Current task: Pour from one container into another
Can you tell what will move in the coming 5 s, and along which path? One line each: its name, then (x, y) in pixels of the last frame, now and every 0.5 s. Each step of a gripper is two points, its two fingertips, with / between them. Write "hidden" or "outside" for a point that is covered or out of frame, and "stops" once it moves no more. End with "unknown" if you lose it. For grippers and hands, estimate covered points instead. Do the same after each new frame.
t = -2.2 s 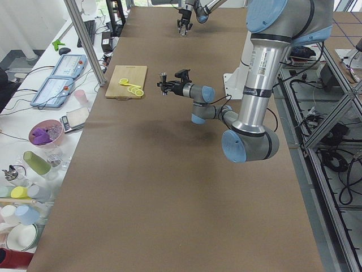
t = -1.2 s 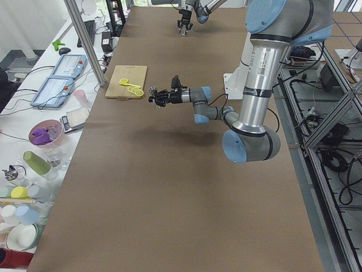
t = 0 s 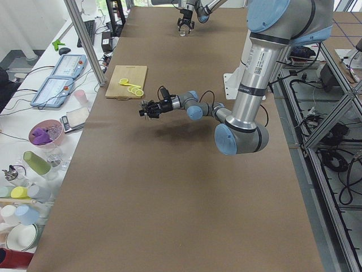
steel jigger: (145, 110) (143, 114) (140, 117) (140, 118) (140, 116) (141, 115) (142, 114) (143, 114) stops
robot's left gripper: (140, 115)/(140, 113) (135, 121)/(134, 119) (134, 124)/(133, 122) (134, 124)/(133, 121) (135, 122)/(134, 120) (137, 119)/(136, 117) (138, 119)/(138, 117) (139, 118)/(138, 116) (139, 119)/(137, 115) (139, 118)/(137, 114) (142, 120)/(138, 111)
robot's right gripper: (189, 35)/(180, 33) (189, 33)/(180, 31) (191, 28)/(184, 26) (194, 25)/(187, 24) (194, 25)/(188, 23) (189, 22)/(185, 19) (185, 19)/(184, 14) (185, 17)/(185, 12) (186, 12)/(186, 7) (187, 7)/(187, 2) (189, 4)/outside

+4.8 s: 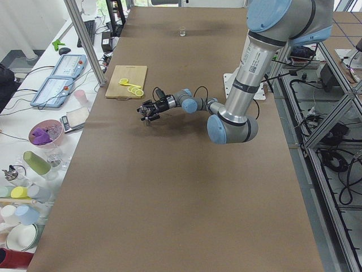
robot's left gripper: (141, 119)/(137, 112) (142, 119)/(138, 109) (143, 115)/(139, 105) (144, 111)/(140, 102) (145, 106)/(142, 97) (150, 97)/(151, 90) (158, 92)/(162, 87) (162, 90)/(169, 84) (157, 90)/(167, 85) (145, 98)/(157, 93) (136, 118)/(150, 110)

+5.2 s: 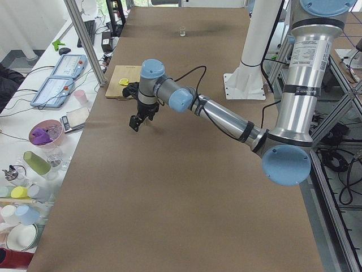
robot's left gripper: (137, 131)/(150, 121) (162, 169)/(170, 151) (182, 191)/(187, 171) (188, 199)/(191, 178) (175, 195)/(181, 174) (175, 192)/(180, 171) (189, 206)/(193, 184) (186, 211)/(187, 189) (182, 210)/(184, 188) (181, 208)/(183, 187) (179, 207)/(181, 185)

